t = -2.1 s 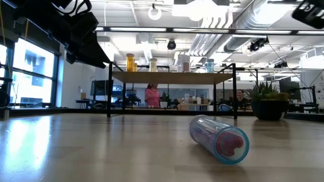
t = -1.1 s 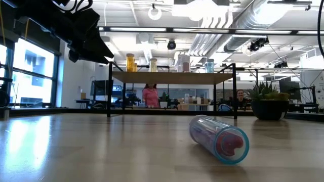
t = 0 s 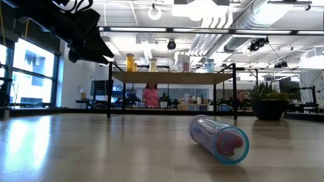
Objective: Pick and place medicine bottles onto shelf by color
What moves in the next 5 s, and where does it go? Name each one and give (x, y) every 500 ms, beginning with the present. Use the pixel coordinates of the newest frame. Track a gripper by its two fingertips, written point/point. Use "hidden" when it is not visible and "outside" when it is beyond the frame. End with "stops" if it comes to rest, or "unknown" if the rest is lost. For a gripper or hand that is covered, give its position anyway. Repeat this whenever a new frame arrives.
pale yellow medicine bottle: hidden hidden hidden hidden (191, 41) (179, 41) (168, 47) (157, 58) (153, 61) stops
robot's right gripper: outside outside outside (249, 25)/(245, 34) (189, 29)/(190, 35) (177, 32)/(179, 36) (165, 38)/(167, 41) (153, 49)/(155, 51) (151, 53)/(153, 55) (151, 53)/(152, 55) (152, 57)/(154, 59)

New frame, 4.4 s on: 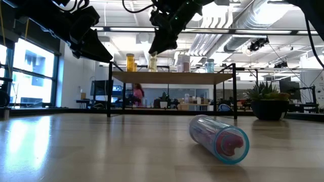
robot's right gripper: (150, 53)/(152, 55) (152, 55)/(154, 57) (151, 57)/(153, 59) (150, 57)/(153, 59) (150, 57)/(153, 60) (153, 48)/(156, 51) (166, 44)/(168, 46) (171, 54)/(174, 57) (174, 59)/(177, 62) (175, 58)/(178, 60) (181, 45)/(183, 48)

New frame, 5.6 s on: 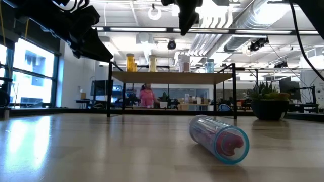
blue medicine bottle with red contents: (218, 139) (218, 139) (218, 139) (218, 139) (218, 139) (216, 136) (208, 120) (199, 104) (195, 78) (195, 46) (194, 14)
robot's left gripper: (110, 61)/(112, 58) (110, 58)/(110, 53) (110, 58)/(110, 53) (107, 61)/(106, 57) (92, 73)/(90, 70) (91, 62)/(89, 57) stops
robot's right gripper: (182, 30)/(183, 35) (184, 12)/(188, 19) outside/(200, 3) outside/(198, 8) (170, 65)/(208, 75) (184, 118)/(221, 118) (188, 138)/(219, 136) (195, 129)/(208, 128) (167, 49)/(177, 52) outside outside

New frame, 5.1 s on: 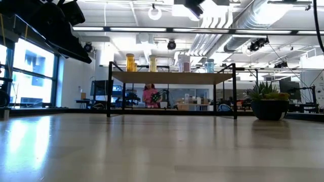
blue medicine bottle with red contents: (194, 7) (220, 22) (239, 36) (239, 45) (228, 44) (217, 36) (218, 35) (215, 49) (212, 56) (212, 54) (212, 57)
robot's left gripper: (90, 62)/(87, 57) (90, 62)/(87, 57) (91, 61)/(88, 56) (94, 58)/(91, 52) stops
robot's right gripper: (188, 6)/(192, 6) (220, 24)/(224, 24) (237, 31)/(241, 33) (237, 42)/(241, 44) (223, 44)/(227, 45) (209, 37)/(213, 37) (218, 32)/(221, 33) (211, 45)/(214, 47) (209, 52)/(211, 53) (208, 44)/(211, 45) (213, 46)/(217, 47)

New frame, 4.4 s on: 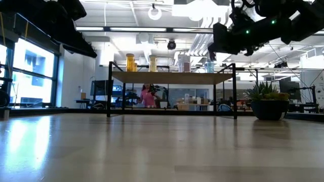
blue medicine bottle with red contents: (212, 53) (212, 56) (213, 59) (214, 62) stops
robot's right gripper: (208, 48)/(211, 49) (213, 42)/(217, 43) (210, 56)/(214, 57) (211, 59)/(215, 60) (209, 60)/(216, 60) (211, 60)/(217, 60) (209, 60)/(216, 60) (208, 59)/(218, 60) (206, 51)/(217, 53) (208, 40)/(219, 42) (215, 20)/(225, 23)

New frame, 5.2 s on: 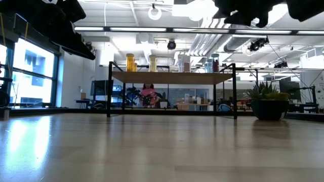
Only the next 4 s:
robot's left gripper: (94, 58)/(91, 55) (94, 58)/(91, 55) (94, 58)/(91, 55) (94, 58)/(91, 54) (94, 58)/(91, 55) (94, 58)/(91, 55) (94, 59)/(90, 55) (88, 48)/(83, 42) (86, 43)/(77, 36)
robot's right gripper: (214, 16)/(223, 21) (206, 3)/(212, 11) (211, 25)/(216, 30) (211, 52)/(215, 54) (210, 64)/(215, 64) (208, 65)/(214, 65) (206, 63)/(212, 64) (199, 37)/(202, 40) (218, 18)/(220, 23)

